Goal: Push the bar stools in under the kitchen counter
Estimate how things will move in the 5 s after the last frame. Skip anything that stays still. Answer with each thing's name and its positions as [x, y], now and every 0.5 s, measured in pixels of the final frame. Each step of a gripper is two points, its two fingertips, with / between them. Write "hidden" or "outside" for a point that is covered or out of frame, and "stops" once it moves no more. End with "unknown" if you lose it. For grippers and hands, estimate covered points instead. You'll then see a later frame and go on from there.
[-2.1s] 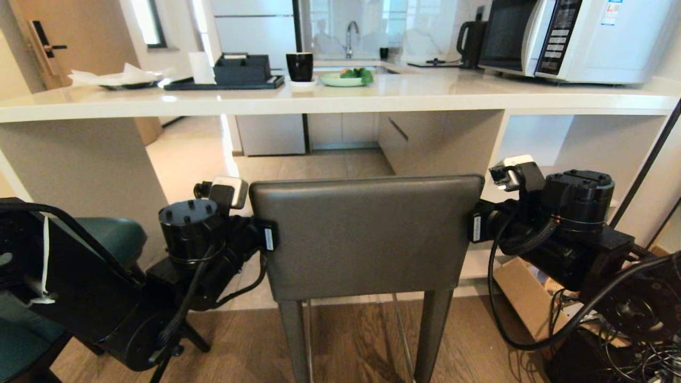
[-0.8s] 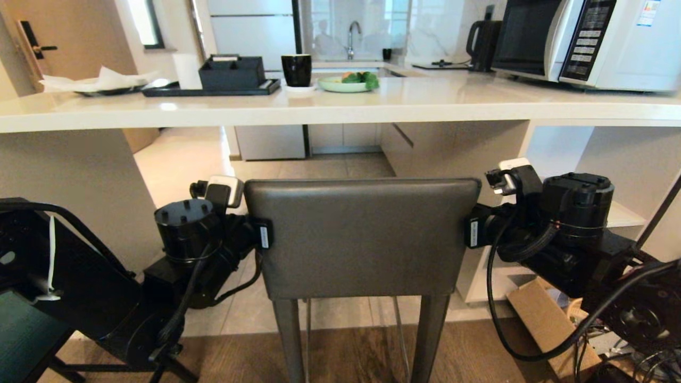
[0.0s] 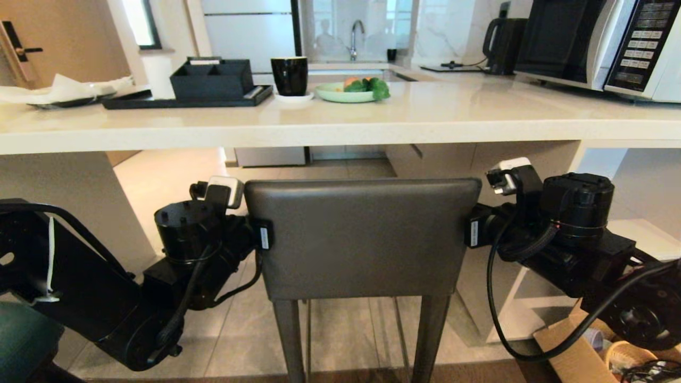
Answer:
left gripper: [263, 205]/[263, 211] [263, 205]/[263, 211] [268, 200]/[268, 206] [275, 203]/[275, 209] [275, 214]/[275, 219] [258, 218]/[259, 224] [232, 210]/[234, 216] [202, 211]/[204, 216] [145, 217]/[148, 224] [103, 221]/[106, 230] outside
right gripper: [459, 203]/[459, 209] [459, 201]/[459, 207] [460, 200]/[460, 205] [465, 197]/[465, 203] [468, 199]/[468, 205] [470, 203]/[470, 209] [490, 200]/[490, 206] [533, 198]/[532, 204] [607, 210]/[605, 216] [661, 221]/[659, 229] outside

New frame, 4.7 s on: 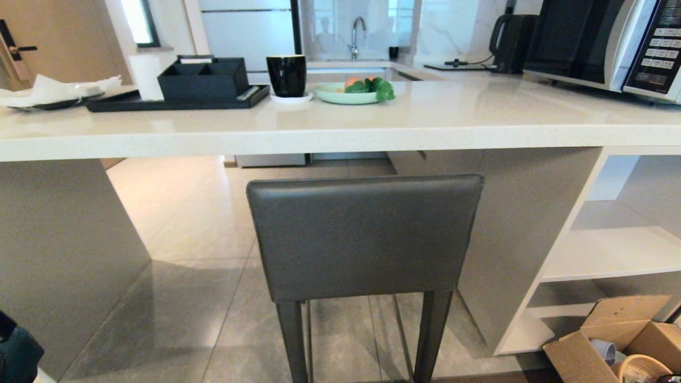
gray bar stool: [364, 270] [364, 270] [364, 270] [364, 270] [364, 270] [364, 270] [364, 270] [364, 270] [364, 270] [364, 270] [359, 250]
teal bar stool: [13, 360] [13, 360] [13, 360] [13, 360] [13, 360] [13, 360] [13, 360] [13, 360] [13, 360] [13, 360] [33, 338]

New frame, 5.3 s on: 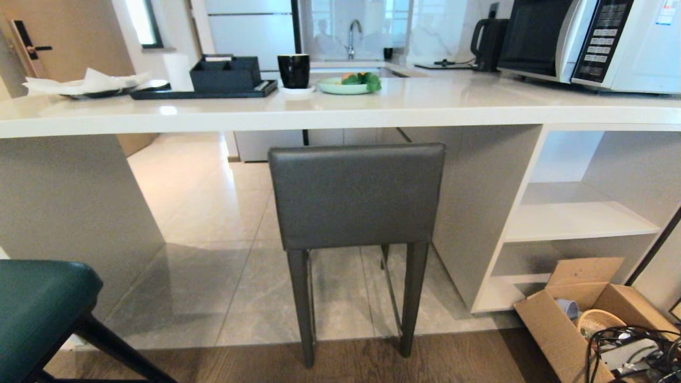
gray bar stool: [356, 233] [352, 212] [351, 205] [350, 198] [350, 198] [368, 198] [395, 199] [423, 199] [449, 198] [472, 197] [495, 197]
teal bar stool: [48, 324] [66, 307] [72, 300] [78, 295] [79, 295] [89, 295] [105, 295] [123, 297] [143, 299] [172, 301] [203, 303]

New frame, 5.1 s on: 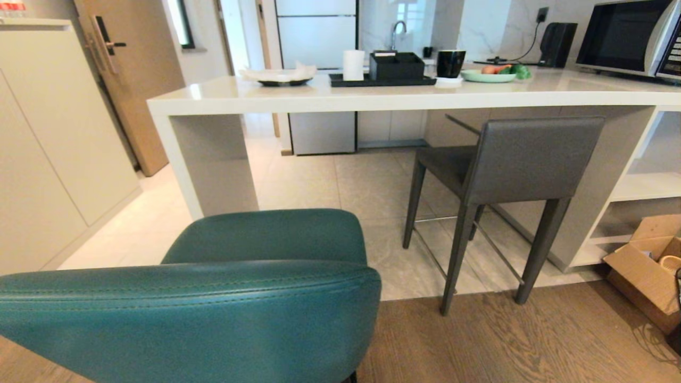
gray bar stool: [498, 197] [513, 196] [521, 196] stops
teal bar stool: [208, 303] [255, 303] [283, 303] [283, 303] [283, 303] [283, 303] [283, 303] [283, 303] [285, 302] [287, 300] [303, 297]
left gripper: outside outside outside outside outside outside outside [86, 279]/[90, 286] [149, 266]/[152, 273] [161, 275]/[164, 281] [173, 277]/[176, 283]
right gripper: outside outside outside outside outside outside outside [660, 257]/[657, 264] [541, 239]/[538, 246] [484, 252]/[482, 259] [453, 258]/[451, 264]

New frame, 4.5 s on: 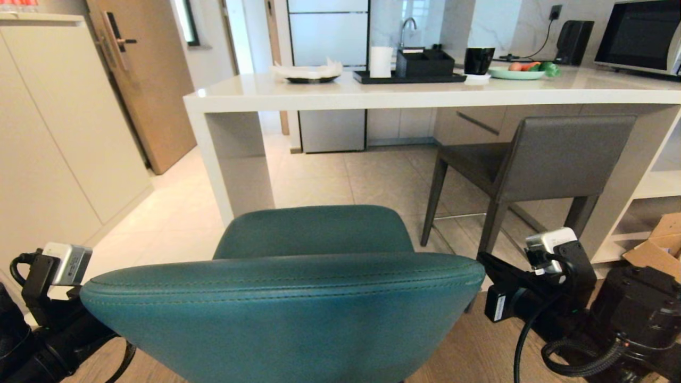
teal bar stool: [287, 300] [304, 296] [317, 287] [326, 280] [329, 276] [325, 268] [331, 262] [341, 260] [355, 253] [356, 252] [350, 249]
left gripper: [162, 276]/[165, 282] [174, 276]/[177, 283] [189, 266]/[192, 273] [210, 241]/[212, 247] [222, 235]/[224, 242] [231, 244]/[233, 249] [242, 243]/[244, 248] [251, 241]/[253, 246] [270, 230]/[272, 235] stops
right gripper: [480, 253]/[478, 260] [453, 256]/[451, 262] [445, 230]/[444, 236] [443, 229]/[442, 236] [439, 229]/[438, 236] [428, 219]/[427, 224] [429, 210]/[428, 215] [434, 207]/[433, 212] [437, 210]/[436, 215] [437, 209]/[436, 215] [430, 204]/[429, 210]

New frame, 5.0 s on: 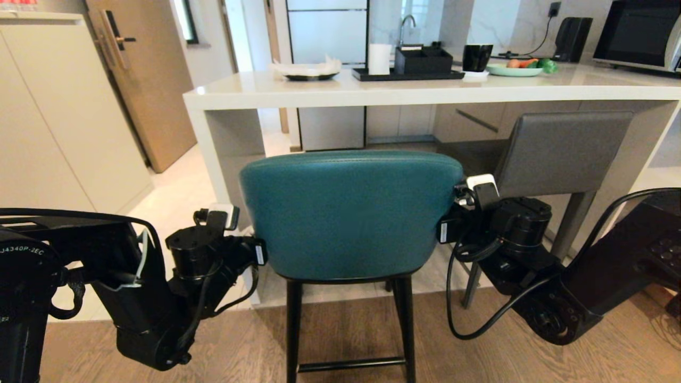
gray bar stool: [521, 196] [521, 196] [521, 196] [521, 196] [526, 198] [536, 203] [544, 210] [544, 210] [547, 212] [552, 216] [562, 226]
teal bar stool: [350, 249] [354, 250] [355, 252] [355, 254] [357, 260] [359, 269] [362, 278] [362, 278] [360, 276] stops
left gripper: [269, 229]/[271, 234] [268, 230]/[271, 236] [260, 227]/[263, 233] [243, 221]/[245, 226] [223, 225]/[226, 231] [213, 225]/[215, 231] [215, 233]/[218, 238] [234, 242]/[236, 247] [240, 238]/[242, 243] [243, 230]/[245, 235] [244, 228]/[246, 233]
right gripper: [430, 204]/[429, 210] [435, 204]/[434, 210] [442, 201]/[441, 207] [460, 194]/[459, 199] [510, 197]/[509, 203] [533, 202]/[531, 208] [532, 218]/[530, 223] [502, 236]/[500, 241] [485, 232]/[483, 238] [472, 223]/[470, 229] [467, 220]/[466, 226]

